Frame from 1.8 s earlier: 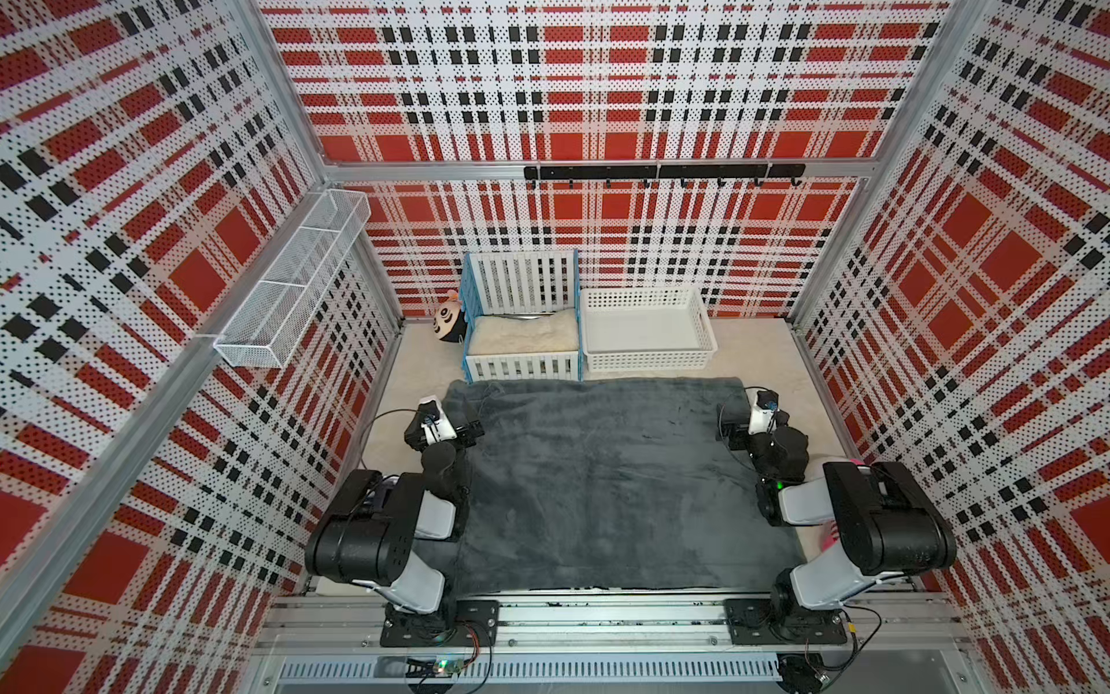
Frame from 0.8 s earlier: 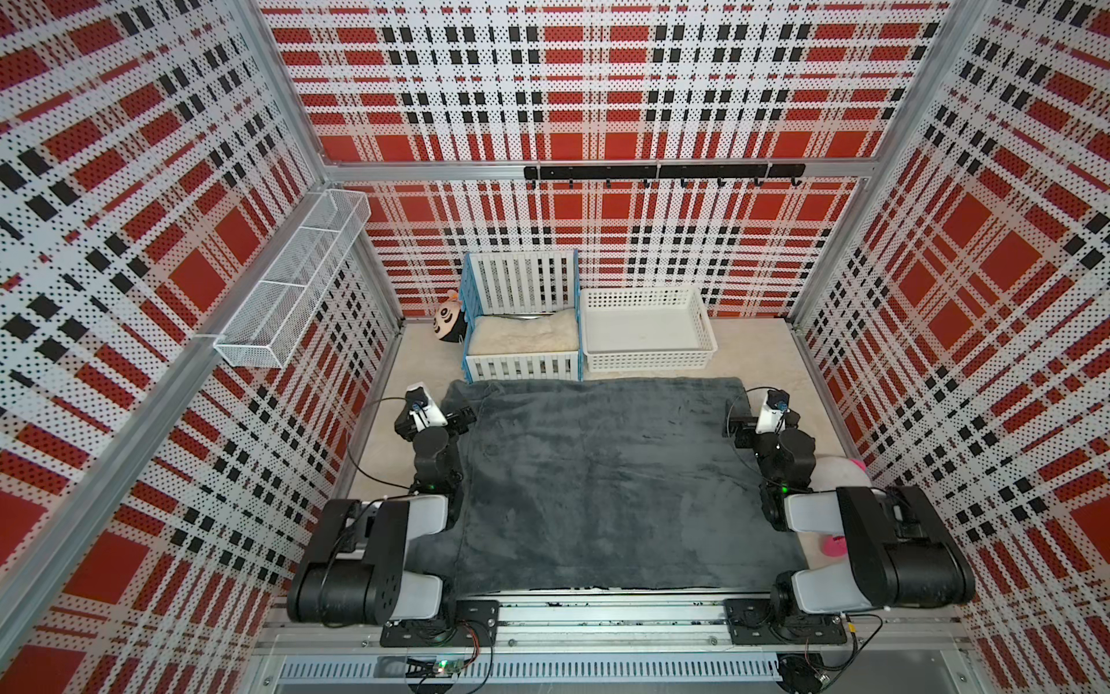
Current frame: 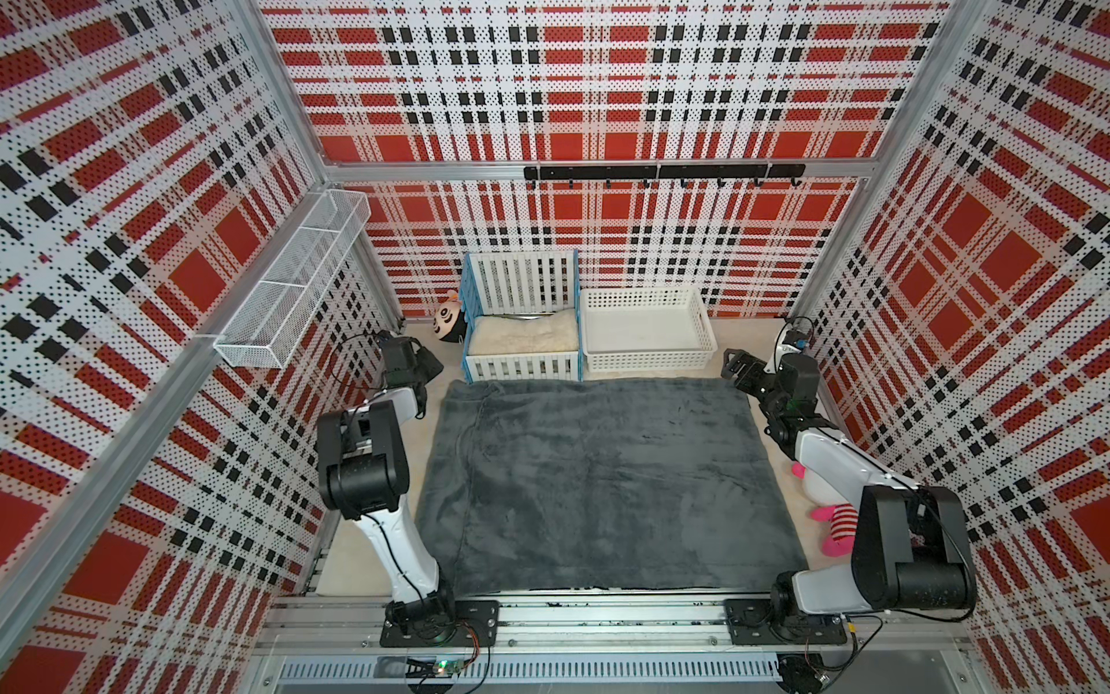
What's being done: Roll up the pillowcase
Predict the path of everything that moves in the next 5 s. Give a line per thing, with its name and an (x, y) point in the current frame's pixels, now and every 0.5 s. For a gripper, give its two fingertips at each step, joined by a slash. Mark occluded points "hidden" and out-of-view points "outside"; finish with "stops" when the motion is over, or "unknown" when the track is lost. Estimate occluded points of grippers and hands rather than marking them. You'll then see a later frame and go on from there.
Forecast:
robot's left gripper: (416, 367)/(432, 355) (443, 372)/(457, 363) (443, 380)/(456, 373) (453, 380)/(454, 380) (454, 386)/(455, 386) (452, 385)/(453, 385) (445, 377)/(446, 376) (441, 370)/(449, 364) (443, 374)/(456, 364) (457, 378)/(458, 378) (443, 359)/(444, 358)
robot's right gripper: (726, 352)/(760, 367) (721, 356)/(756, 371) (717, 361)/(752, 376) (718, 359)/(747, 372) (727, 367)/(741, 374) (735, 375)/(749, 382) (742, 385)/(743, 386) (748, 374)/(749, 375) stops

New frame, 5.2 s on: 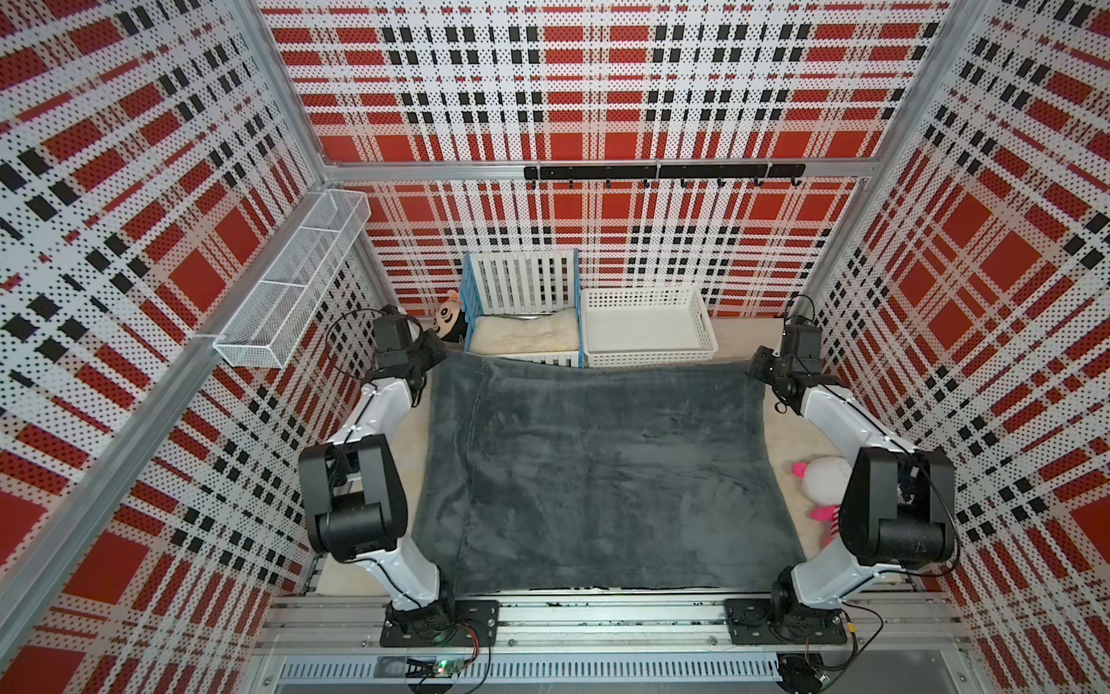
zebra-print and grey pillowcase: (602, 477) (598, 455) (596, 431) (598, 437) (601, 444) (603, 449) stops
robot's left gripper: (435, 343)/(435, 343) (427, 326)/(427, 325) (421, 291)/(422, 290) (413, 333)/(414, 333) (402, 380)/(403, 379) (407, 413)/(407, 412) (409, 435)/(409, 434) (397, 413)/(397, 412) (403, 432)/(404, 431) (411, 448)/(412, 447) (408, 458)/(418, 435)
robot's right gripper: (762, 360)/(763, 361) (757, 345)/(758, 345) (761, 302)/(762, 302) (768, 345)/(770, 346) (789, 385)/(791, 386) (797, 414)/(798, 415) (800, 431)/(801, 432) (804, 424)/(804, 425) (803, 430)/(804, 431) (805, 436)/(806, 437) (801, 433)/(824, 453)

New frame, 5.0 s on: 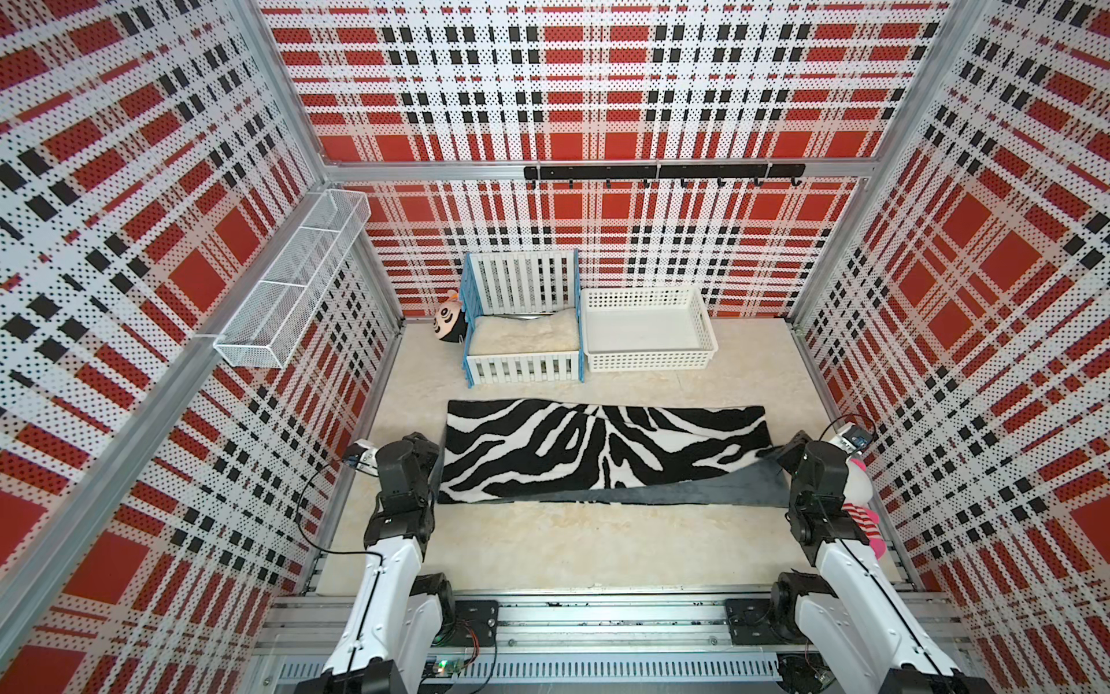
robot's left gripper: (408, 458)/(418, 435) (413, 461)/(423, 442) (430, 494)/(441, 477) (437, 498)/(445, 484) (439, 506)/(446, 490) (441, 499)/(442, 499) (429, 475)/(429, 474) (428, 475)/(429, 474) (425, 474)/(426, 474) (422, 474)/(422, 473) (412, 470)/(423, 450)
robot's right gripper: (802, 433)/(823, 451) (788, 416)/(815, 436) (775, 430)/(801, 448) (774, 431)/(801, 449) (775, 428)/(802, 447) (775, 434)/(800, 452) (787, 452)/(802, 468) (783, 466)/(784, 467) (796, 482)/(797, 483) (791, 499)/(792, 500) (779, 455)/(804, 474)

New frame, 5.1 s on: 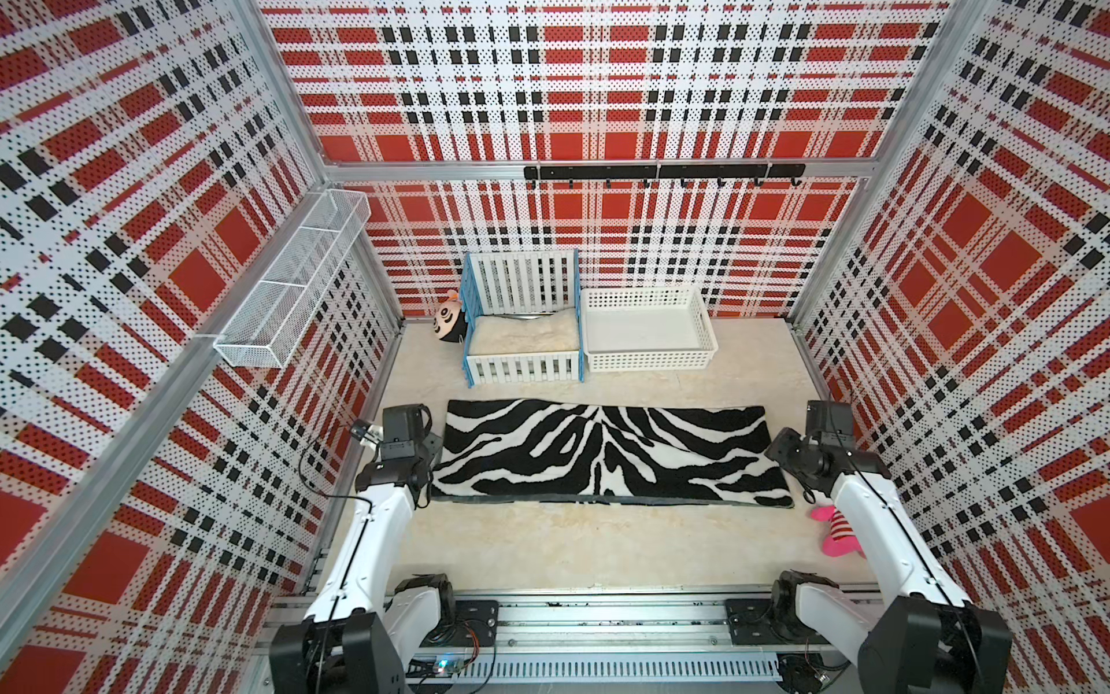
zebra-print and grey pillowcase: (609, 455) (605, 455) (598, 455) (597, 455) (597, 455) (597, 455) (597, 455) (597, 455) (597, 455) (597, 455) (585, 451)
white plastic basket: (647, 330) (647, 330) (647, 330) (647, 330) (647, 330) (691, 335) (729, 338) (745, 337) (759, 335) stops
robot's left gripper: (413, 457)/(423, 440) (499, 406)/(500, 406) (486, 442)/(487, 441) (485, 427)/(486, 426) (488, 414)/(489, 412) (486, 416)/(488, 414) (485, 417)/(487, 415) (480, 419)/(482, 417) (480, 425)/(482, 423) (485, 422)/(486, 421) (463, 436)/(463, 435)
robot's right gripper: (772, 446)/(796, 463) (697, 454)/(707, 458) (683, 446)/(694, 449) (616, 341)/(629, 341) (666, 306)/(673, 307) (721, 341)/(729, 343) (759, 316)/(771, 320) (641, 344)/(650, 345) (679, 326)/(691, 328) (666, 390)/(679, 392) (668, 418)/(680, 421)

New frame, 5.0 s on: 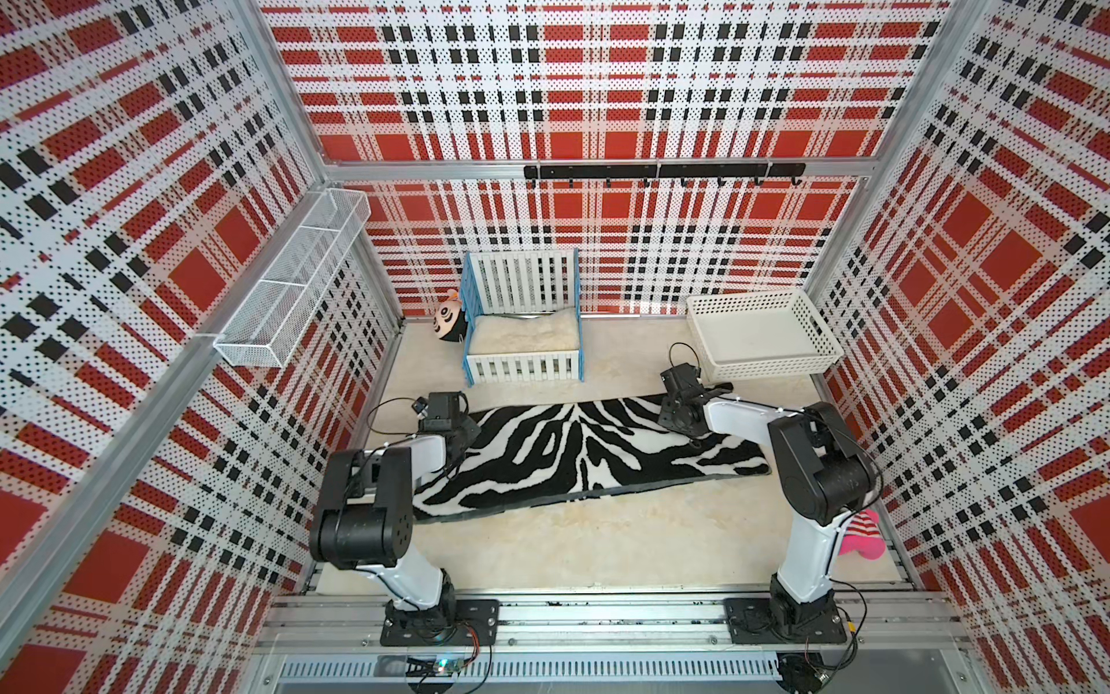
zebra-print and grey pillowcase: (585, 451) (552, 439) (600, 441) (600, 441) (616, 423) (619, 418) (619, 418) (615, 417) stops
robot's left gripper: (463, 436)/(463, 435) (475, 454)/(476, 453) (536, 464)/(538, 464) (538, 454)/(539, 454) (562, 474)/(563, 474) (567, 454)/(571, 453) (535, 496)/(553, 487) (545, 500)/(547, 499) (533, 494)/(535, 493) (530, 494)/(531, 493) (515, 470)/(516, 469)
robot's right gripper: (668, 418)/(680, 421) (615, 363)/(627, 366) (632, 357)/(643, 361) (633, 422)/(634, 422) (640, 369)/(641, 369) (650, 381)/(663, 383) (616, 472)/(634, 461) (606, 508)/(629, 480) (592, 540)/(602, 505) (586, 529)/(591, 512) (565, 532)/(566, 530)

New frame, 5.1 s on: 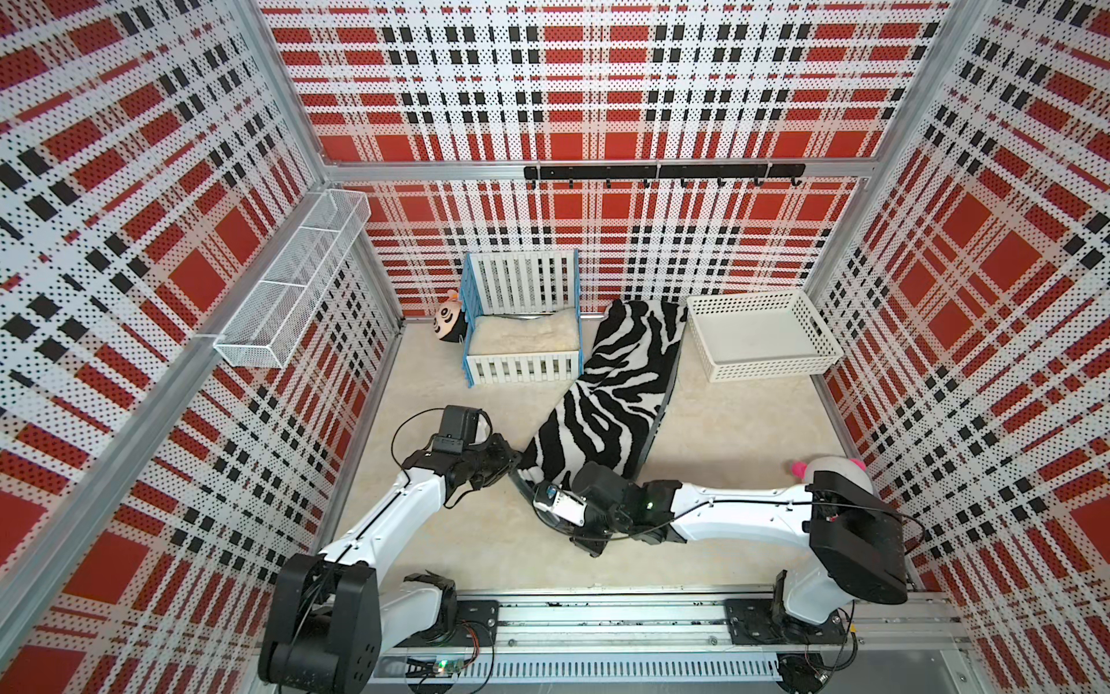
robot's left gripper: (513, 462)/(519, 457) (503, 439)/(514, 428) (549, 486)/(557, 482) (548, 529)/(554, 523) (517, 480)/(523, 474) (527, 474)/(534, 469) (529, 473)/(536, 468) (531, 470)/(537, 466) (531, 468)/(537, 463) (530, 466)/(536, 462) (526, 459)/(532, 454)
robot's right gripper: (559, 528)/(560, 526) (574, 514)/(574, 512) (579, 497)/(580, 496) (578, 492)/(579, 492) (581, 497)/(582, 496) (583, 495)/(589, 490) (574, 497)/(575, 496) (614, 509)/(615, 508) (576, 514)/(585, 492) (573, 514)/(579, 490) (574, 502)/(574, 500)

